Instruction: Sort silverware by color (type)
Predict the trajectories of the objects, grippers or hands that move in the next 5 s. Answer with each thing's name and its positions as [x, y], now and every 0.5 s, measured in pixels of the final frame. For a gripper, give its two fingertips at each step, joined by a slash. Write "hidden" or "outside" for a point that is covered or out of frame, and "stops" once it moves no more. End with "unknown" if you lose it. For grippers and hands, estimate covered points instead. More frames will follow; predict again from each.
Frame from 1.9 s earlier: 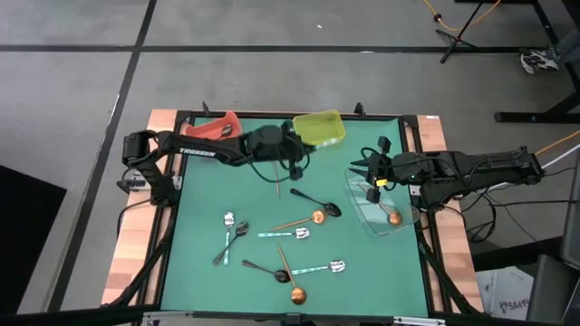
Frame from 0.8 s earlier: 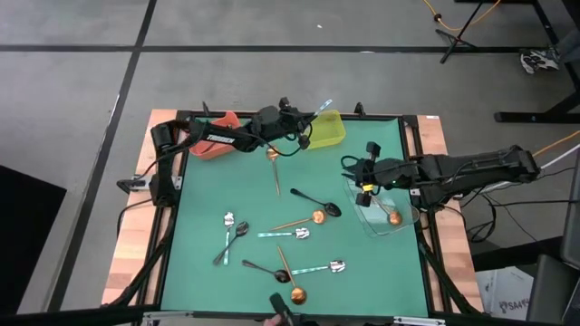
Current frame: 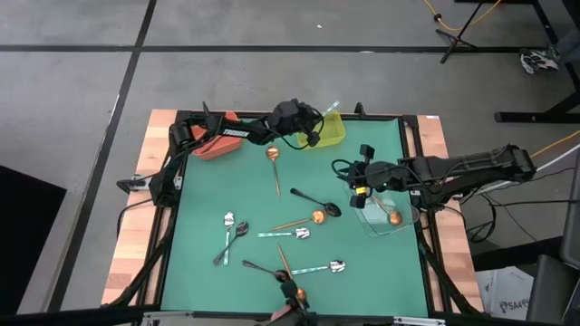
silver spoon with patterned handle: [324, 115] [319, 118] [317, 119] [317, 119] [317, 119] [316, 120] [316, 123] [317, 129] stops
robot's left gripper: [322, 117]/[323, 118] [318, 120]/[318, 120] [317, 120]/[318, 121] [319, 120]/[320, 121] [318, 120]/[319, 121] [318, 121]/[319, 122] [316, 121]/[318, 123] [315, 121]/[318, 124] [318, 115]/[320, 118] [301, 127]/[303, 131] [276, 154]/[276, 159]

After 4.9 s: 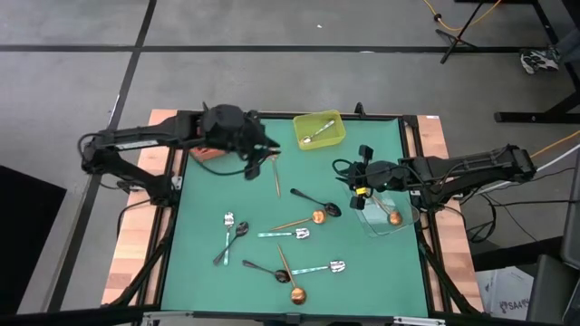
copper spoon: [302, 221] [302, 221] [302, 221] [302, 221] [302, 221] [302, 221] [302, 221] [301, 221] [301, 220] [299, 217] [303, 205]
robot's left gripper: [279, 147]/[279, 152] [272, 185]/[271, 191] [272, 210]/[271, 216] [270, 217]/[269, 222] [271, 217]/[271, 222] [271, 217]/[270, 222] [271, 217]/[270, 222] [271, 217]/[270, 222] [271, 217]/[270, 222] [272, 214]/[272, 219] [278, 211]/[277, 216]
robot's right gripper: [337, 178]/[337, 174] [319, 196]/[319, 192] [309, 211]/[309, 207] [302, 216]/[302, 212] [304, 220]/[304, 216] [304, 221]/[304, 218] [306, 223]/[306, 220] [306, 220]/[306, 218] [306, 219]/[306, 218] [302, 217]/[302, 217] [304, 205]/[304, 205]

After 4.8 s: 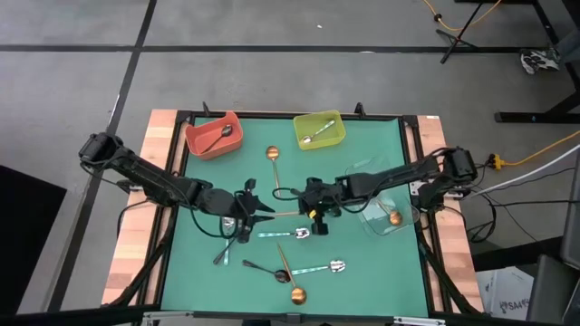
copper spoon: [297, 213] [312, 194] [327, 175] [341, 166] [354, 171] [367, 176] [376, 184] [378, 196] [378, 200] stops
robot's left gripper: [275, 212]/[275, 217] [278, 210]/[278, 215] [279, 207]/[278, 212] [280, 201]/[280, 207] stops
robot's right gripper: [301, 212]/[301, 212] [311, 198]/[311, 198] [337, 178]/[337, 178] [364, 163]/[364, 163] [380, 163]/[380, 163] [383, 176]/[383, 176] [386, 193]/[386, 193] [385, 203]/[385, 203] [388, 203]/[388, 203] [386, 201]/[386, 201] [383, 207]/[383, 207]

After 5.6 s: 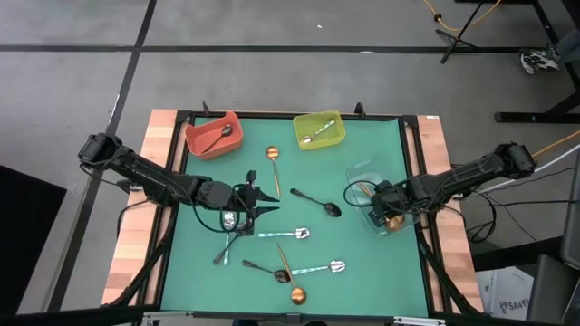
robot's right gripper: [384, 214]/[384, 214] [384, 213]/[384, 212] [384, 212]/[384, 212] [382, 214]/[386, 211] [382, 213]/[387, 210] [389, 207]/[394, 204] [368, 185]/[372, 180] [342, 191]/[343, 184] [323, 202]/[324, 195] [319, 203]/[320, 196] [317, 202]/[318, 196]

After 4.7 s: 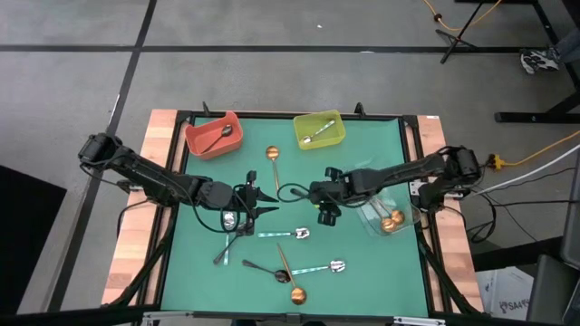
black spoon: [318, 203] [318, 203] [318, 203] [319, 203] [320, 203] [313, 202] [294, 196] [279, 192] [266, 188] [264, 187] [263, 192]
robot's left gripper: [279, 202]/[279, 207] [279, 202]/[279, 207] [279, 202]/[279, 207] [279, 202]/[279, 207] [279, 202]/[279, 207] [272, 192]/[272, 197] [263, 182]/[264, 186] [261, 184]/[262, 188] [260, 185]/[262, 187] [260, 187]/[261, 189] [259, 193]/[261, 195]
robot's right gripper: [318, 202]/[319, 196] [318, 202]/[319, 196] [318, 205]/[319, 199] [320, 206]/[321, 201] [320, 204]/[321, 203] [317, 203]/[317, 203] [296, 195]/[296, 195] [281, 185]/[281, 185] [269, 181]/[269, 181] [265, 181]/[265, 181] [263, 186]/[263, 186]

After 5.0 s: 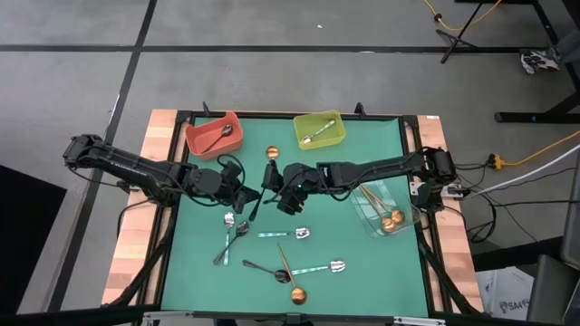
black spoon: [263, 192] [263, 192] [264, 192] [264, 191] [264, 187] [264, 167] [254, 152] [241, 140] [228, 129] [225, 130] [220, 132]
robot's left gripper: [259, 193]/[261, 195] [260, 196]/[262, 198] [265, 199]/[266, 201] [265, 199]/[265, 199] [266, 198]/[266, 198] [265, 177]/[265, 177] [254, 146]/[254, 146] [232, 132]/[232, 132] [218, 135]/[218, 135] [214, 136]/[214, 136] [211, 138]/[211, 138]
robot's right gripper: [263, 186]/[263, 186] [263, 186]/[263, 186] [264, 187]/[264, 187] [264, 186]/[264, 186] [266, 187]/[262, 184] [270, 182]/[267, 179] [294, 172]/[291, 167] [301, 175]/[299, 169] [301, 175]/[299, 169] [301, 175]/[299, 169] [300, 181]/[298, 175]

